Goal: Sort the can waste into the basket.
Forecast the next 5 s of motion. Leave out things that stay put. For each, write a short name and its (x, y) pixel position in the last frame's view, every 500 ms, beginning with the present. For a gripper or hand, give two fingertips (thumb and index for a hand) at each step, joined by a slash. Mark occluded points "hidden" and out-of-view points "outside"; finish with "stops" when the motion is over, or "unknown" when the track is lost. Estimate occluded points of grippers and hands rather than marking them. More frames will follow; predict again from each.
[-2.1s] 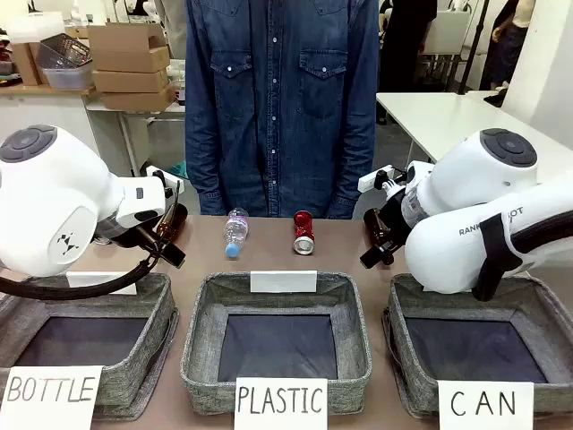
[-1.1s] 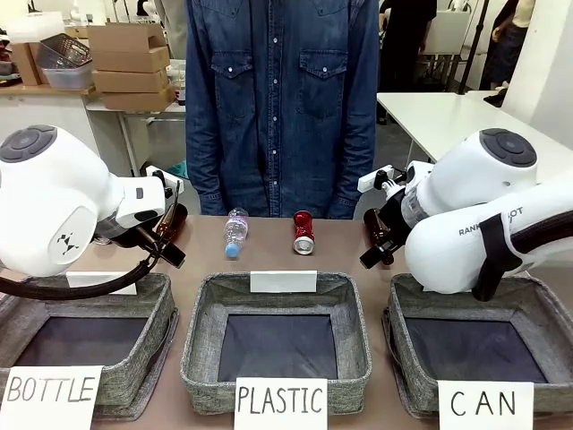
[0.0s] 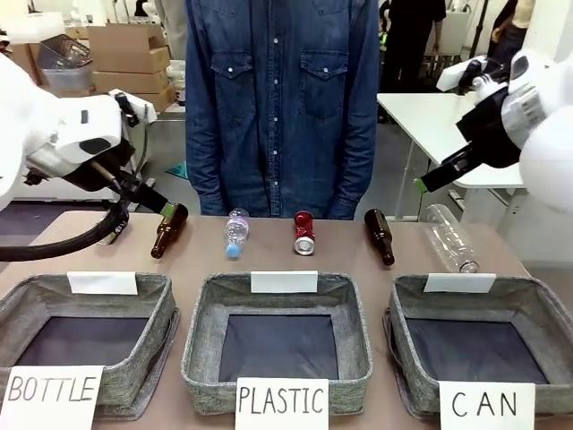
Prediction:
brown glass bottle: (379, 235) (379, 235) (379, 235) (379, 235) (379, 235) (319, 192) (281, 114) (277, 91) (261, 70) (193, 127) (111, 283)
hand on the left: outside outside outside outside outside outside outside (247, 143)/(244, 152) (255, 65)/(264, 92) (208, 131)/(206, 144) (133, 278)/(99, 299)
hand on the right: outside outside outside outside (362, 225)/(389, 229) (307, 180)/(318, 205) (288, 105)/(262, 120) (291, 84)/(252, 92) (298, 113)/(278, 128) (321, 188)/(326, 203) (336, 219)/(343, 229)
robot's left gripper: (167, 210)/(136, 190) (120, 138)/(116, 150) (37, 146)/(60, 191) (60, 164)/(77, 209) stops
robot's right gripper: (452, 163)/(418, 184) (436, 162)/(421, 161) (469, 145)/(490, 99) (466, 155)/(480, 107) (471, 152)/(488, 101) (444, 166)/(435, 130) (504, 187)/(501, 148) (498, 190)/(492, 153) (495, 189)/(487, 152) (475, 176)/(465, 142) (451, 175)/(434, 147)

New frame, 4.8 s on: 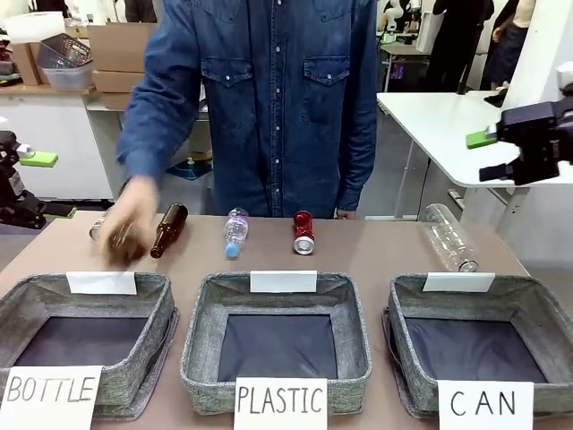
brown glass bottle: (124, 245) (91, 340) (90, 335) stops
brown glass bottle: (169, 228) (169, 228) (169, 228) (169, 228) (169, 228) (169, 228) (170, 228) (174, 227) (209, 181) (191, 187) (173, 193)
crushed red can: (304, 233) (304, 233) (304, 233) (304, 233) (304, 233) (304, 233) (303, 233) (303, 233) (304, 232) (364, 249) (423, 267)
hand on the left: (148, 242)/(118, 261) (111, 332)/(70, 357) (192, 180)/(192, 194) outside outside outside (219, 211)/(208, 218) (199, 216)/(177, 226) (214, 165)/(194, 189) (200, 178)/(173, 197) (186, 191)/(152, 205)
robot's right gripper: (475, 176)/(464, 143) (391, 184)/(365, 162) (336, 217)/(301, 206) (327, 224)/(293, 213) (320, 228)/(287, 220) (314, 237)/(280, 232) (302, 244)/(293, 243) (300, 243)/(300, 243) (310, 243)/(295, 242) (390, 249)/(374, 248) (453, 247)/(440, 236)

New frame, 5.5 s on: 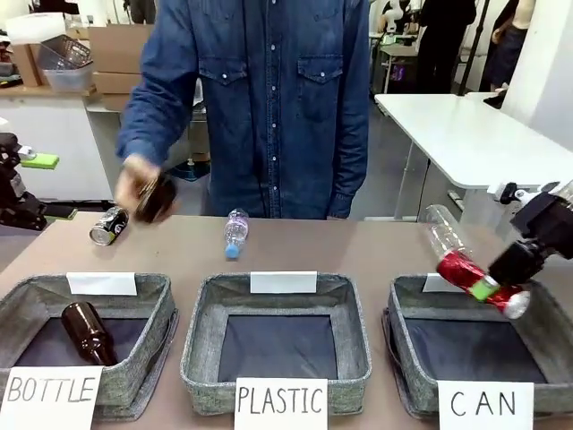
brown glass bottle: (156, 199) (70, 323) (62, 343) stops
crushed red can: (483, 284) (496, 274) (493, 273) (490, 332) (489, 356) stops
small plastic bottle with blue cap: (235, 232) (235, 232) (235, 232) (235, 232) (235, 232) (235, 232) (235, 232) (235, 232) (235, 232) (235, 232) (235, 214)
hand on the left: (172, 204)/(131, 213) (86, 305)/(63, 326) (59, 330)/(56, 360) (152, 225)/(148, 247) outside outside outside outside (231, 203)/(225, 212) (247, 224)/(234, 229) (250, 203)/(226, 217)
hand on the right: outside outside (327, 218)/(334, 228) outside outside (307, 221)/(313, 232) (308, 222)/(314, 233) outside outside outside outside
robot's left gripper: (57, 166)/(74, 211) (57, 166)/(74, 211) (57, 166)/(74, 211) (57, 166)/(74, 211) (57, 166)/(74, 211) (57, 166)/(74, 211) (57, 166)/(74, 211) (57, 166)/(74, 211) (57, 166)/(74, 211) (74, 175)/(68, 204) (92, 179)/(71, 197)
robot's right gripper: (481, 298)/(474, 294) (494, 276)/(491, 284) (494, 278)/(495, 292) (497, 278)/(499, 296) (489, 281)/(490, 293) (477, 239)/(497, 203) (464, 218)/(478, 168) (470, 223)/(487, 174) stops

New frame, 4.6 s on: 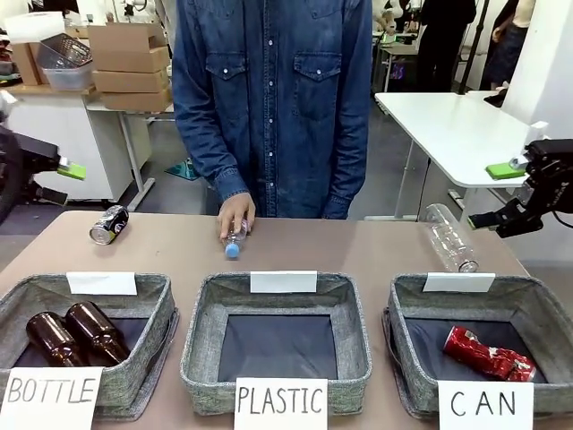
crushed black and green can: (109, 225) (109, 225) (109, 225) (109, 225) (109, 225) (109, 225) (109, 225) (108, 225) (104, 221) (84, 202) (85, 195)
small plastic bottle with blue cap: (235, 232) (235, 210) (263, 90) (265, 69) (267, 228) (247, 346) stops
hand on the left: (250, 228)/(236, 233) (250, 197)/(224, 213) (245, 76)/(278, 102) (243, 65)/(286, 77) (255, 199)/(259, 251) (264, 309)/(266, 335) (252, 243)/(247, 259) (237, 192)/(232, 202) outside outside outside
hand on the right: outside outside outside outside outside (336, 220)/(343, 231) (336, 223)/(342, 233) outside (313, 219)/(320, 229) (317, 218)/(323, 228) (328, 217)/(339, 228)
robot's left gripper: (83, 176)/(69, 199) (92, 179)/(71, 197) (92, 179)/(71, 197) (96, 182)/(69, 194) (120, 196)/(89, 199) (123, 218)/(91, 218) (127, 222)/(100, 224) (123, 226)/(104, 228) (119, 226)/(106, 227) (112, 200)/(99, 204) (56, 202)/(58, 210)

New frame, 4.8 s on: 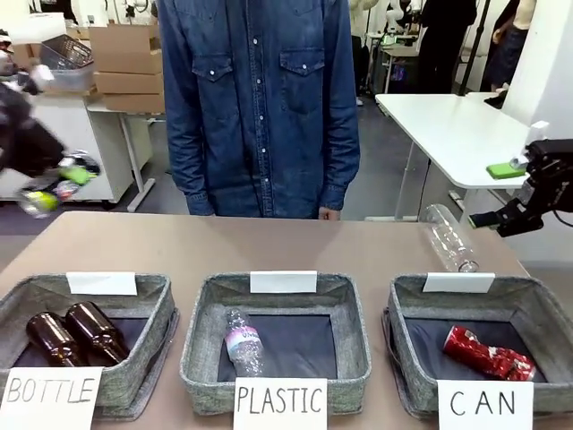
crushed black and green can: (60, 184) (123, 213) (186, 243) (280, 273) (459, 302) (487, 316) (477, 355) (460, 354) (449, 353) stops
large clear plastic bottle: (450, 239) (430, 235) (410, 231) (394, 228) hidden (278, 99) (284, 107) (284, 105) (285, 105) (285, 109) (285, 135)
hand on the right: (321, 218)/(328, 228) (339, 215)/(357, 227) (356, 213)/(386, 225) (370, 211)/(409, 223) outside (303, 97)/(255, 125) (307, 102)/(260, 132) (308, 102)/(260, 131) (308, 102)/(260, 131) (308, 106)/(261, 135) (309, 123)/(266, 162)
robot's left gripper: (86, 182)/(81, 189) (54, 206)/(56, 214) (102, 211)/(105, 215) (306, 285)/(307, 274) (490, 323)/(484, 304) (509, 333)/(504, 315) (501, 331)/(492, 302) (501, 327)/(487, 289) (428, 320)/(412, 284) (265, 269)/(257, 250) (76, 173)/(64, 195)
robot's right gripper: (471, 221)/(488, 173) (471, 221)/(488, 173) (503, 202)/(520, 154) outside outside outside outside outside outside outside (494, 203)/(491, 163)

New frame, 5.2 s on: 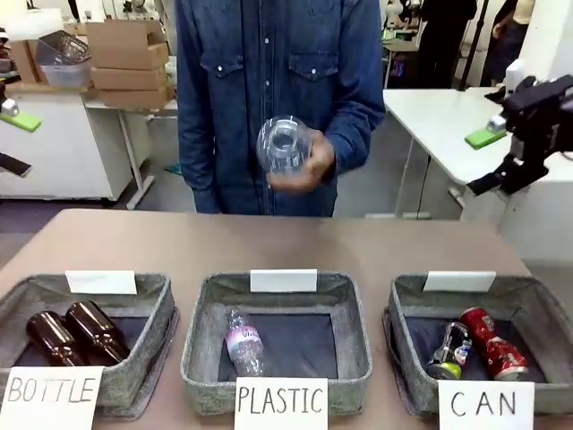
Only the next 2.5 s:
small plastic bottle with blue cap: (245, 348) (244, 348) (233, 348) stops
large clear plastic bottle: (285, 150) (285, 321) (291, 336) stops
hand on the right: (309, 132)/(269, 177) (293, 299)/(319, 330) (296, 259)/(316, 274) (307, 229)/(319, 239) (312, 219)/(320, 229) (312, 222)/(319, 232)
robot's left gripper: (43, 137)/(34, 175) (51, 127)/(47, 173) (42, 118)/(39, 165) stops
robot's right gripper: (471, 194)/(468, 149) (466, 187)/(463, 138) stops

